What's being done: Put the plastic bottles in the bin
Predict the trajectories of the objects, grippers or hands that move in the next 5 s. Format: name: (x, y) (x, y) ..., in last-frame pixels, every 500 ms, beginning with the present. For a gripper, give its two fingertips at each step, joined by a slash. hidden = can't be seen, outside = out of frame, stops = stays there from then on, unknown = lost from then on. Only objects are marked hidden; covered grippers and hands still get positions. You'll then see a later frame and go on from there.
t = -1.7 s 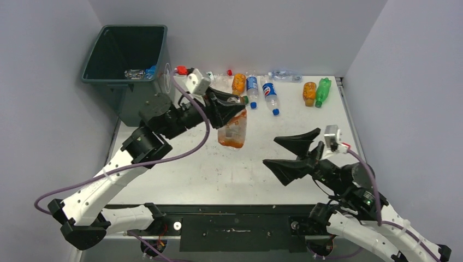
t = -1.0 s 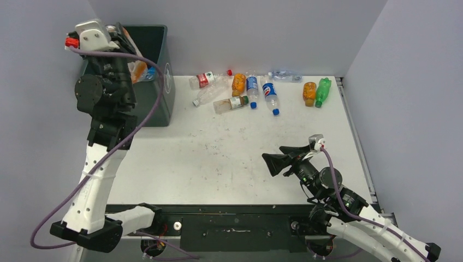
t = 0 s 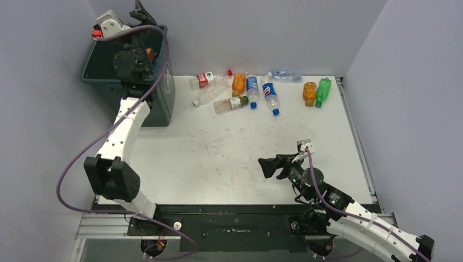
green plastic bottle: (323, 92) (323, 92) (323, 92) hidden hidden (323, 92) (323, 92) (321, 91) (300, 102) (265, 125) (259, 141)
robot's left gripper: (111, 14)/outside (187, 53)/(215, 58) (192, 112)/(214, 122) (185, 116)/(208, 125) (183, 116)/(206, 125) (184, 116)/(207, 125) (185, 116)/(208, 126) (183, 115)/(206, 125) (181, 115)/(205, 124) (190, 120)/(212, 135) (222, 143)/(231, 169)
robot's right gripper: (259, 159)/(276, 155) (266, 145)/(285, 146) (283, 107)/(301, 118) (312, 84)/(325, 100) (326, 86)/(339, 99) (322, 86)/(335, 98) (317, 91)/(330, 101) (316, 96)/(325, 103) (294, 75)/(305, 82) (259, 127)/(269, 128) (246, 165)/(255, 160)

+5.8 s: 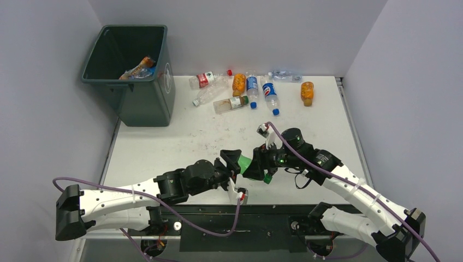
green plastic bottle: (250, 168) (250, 165) (250, 160) (241, 137) (242, 137) (244, 138) (248, 140) (251, 147) (250, 151) (243, 143) (224, 118)
robot's left gripper: (241, 153)/(239, 166) (241, 156)/(240, 170) (236, 152)/(243, 168) (238, 143)/(245, 154) (242, 144)/(246, 156) (242, 145)/(247, 157) (243, 146)/(249, 158) (221, 125)/(234, 145) (249, 131)/(259, 144) (252, 133)/(258, 141) (249, 129)/(254, 136)
robot's right gripper: (244, 175)/(252, 168) (240, 169)/(252, 157) (280, 137)/(294, 123) (260, 149)/(270, 131) (251, 143)/(257, 124) (244, 147)/(249, 128) (235, 146)/(239, 133) (239, 155)/(246, 141) (237, 158)/(244, 144) (237, 159)/(243, 145) (236, 162)/(246, 142)

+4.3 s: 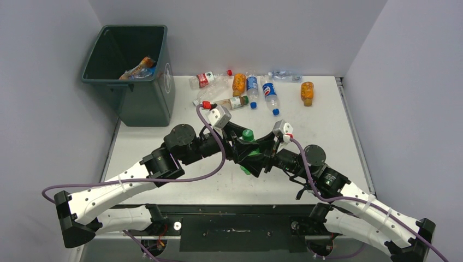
green plastic bottle: (250, 151) (231, 127) (199, 94) (127, 42) hidden hidden hidden hidden hidden hidden hidden
small orange juice bottle: (307, 93) (307, 93) (307, 93) (307, 93) (307, 93) (307, 93) (307, 93) (307, 93) (307, 93) (306, 93) (297, 94)
robot's left gripper: (250, 131)/(259, 143) (253, 133)/(257, 140) (184, 62)/(193, 66) (104, 26)/(114, 22) (111, 39)/(137, 28) (184, 56)/(212, 62) (185, 123)/(208, 130) (184, 122)/(207, 127) (189, 124)/(211, 129) (190, 124)/(212, 129) (184, 123)/(206, 128)
robot's right gripper: (237, 159)/(243, 145) (235, 162)/(245, 142) (250, 162)/(260, 141) (252, 160)/(266, 145) (249, 158)/(264, 146) (256, 134)/(276, 134) (282, 107)/(298, 117) (299, 98)/(315, 107) (298, 98)/(314, 105) (301, 99)/(310, 102) (294, 104)/(301, 107)

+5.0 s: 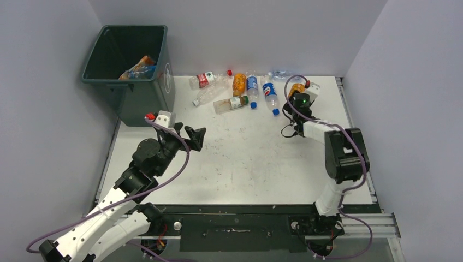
small orange juice bottle: (297, 94) (271, 103) (243, 151) (236, 167) (235, 171) (239, 171) (237, 152) (237, 150) (237, 148) (239, 148) (242, 150)
robot's left gripper: (182, 123)/(205, 128) (181, 122)/(204, 131) (220, 143)/(230, 170) (228, 152)/(226, 175) (228, 159)/(227, 172) (230, 160)/(231, 176) (233, 149)/(239, 163) (240, 151)/(241, 164) (242, 150)/(243, 163) stops
robot's right gripper: (290, 102)/(298, 106) (264, 115)/(271, 117) (246, 164)/(252, 161) (241, 181)/(245, 177) (239, 181)/(243, 177) (247, 163)/(257, 149) (257, 161)/(266, 141) (248, 158)/(253, 137) (241, 160)/(243, 140) (237, 160)/(238, 144) (232, 158)/(234, 145)

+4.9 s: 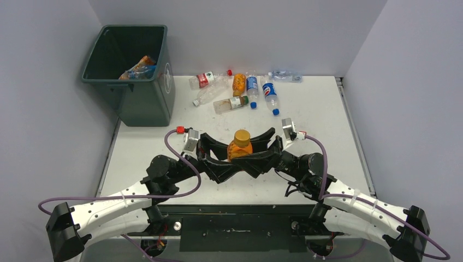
small orange juice bottle: (240, 149) (251, 153) (244, 156) (237, 147) (201, 99) (154, 47) (144, 53) hidden hidden hidden hidden
robot's left gripper: (242, 151)/(245, 164) (211, 135)/(220, 157) (244, 130)/(254, 150) (247, 140)/(252, 148) (180, 64)/(189, 66) (131, 23)/(141, 19) (115, 20)/(137, 8) (151, 32)/(177, 25) (175, 104)/(196, 107) (179, 124)/(198, 128) (181, 125)/(200, 129)
robot's right gripper: (232, 157)/(234, 144) (242, 159)/(247, 145) (235, 164)/(241, 151) (235, 165)/(241, 150) (248, 164)/(260, 145) (257, 155)/(274, 144) (262, 152)/(280, 144) (261, 144)/(282, 144) (276, 114)/(294, 122) (267, 97)/(284, 102) (264, 102)/(281, 105)

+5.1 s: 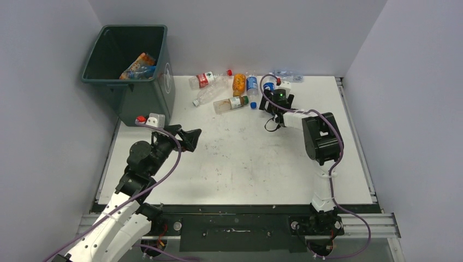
clear Pepsi bottle with blue cap: (270, 95) (268, 94) (270, 84) (259, 92) (246, 134) (248, 147) (247, 144) (241, 130) (237, 127) (238, 127) (243, 128)
robot's left gripper: (181, 125)/(200, 129) (181, 125)/(200, 129) (177, 124)/(197, 127) (176, 119)/(198, 129) (219, 129)/(227, 155) (231, 131)/(227, 151) (232, 133)/(232, 144) (230, 140)/(237, 151) (239, 142)/(243, 151) (244, 146)/(247, 154) (246, 147)/(249, 156)
robot's right gripper: (264, 104)/(281, 107) (267, 103)/(277, 104) (272, 103)/(281, 105) (260, 106)/(269, 106) (257, 153)/(265, 149) (258, 161)/(265, 155) (254, 158)/(267, 147) (295, 136)/(309, 119) (272, 140)/(281, 123) (249, 137)/(255, 122) (231, 140)/(236, 128)

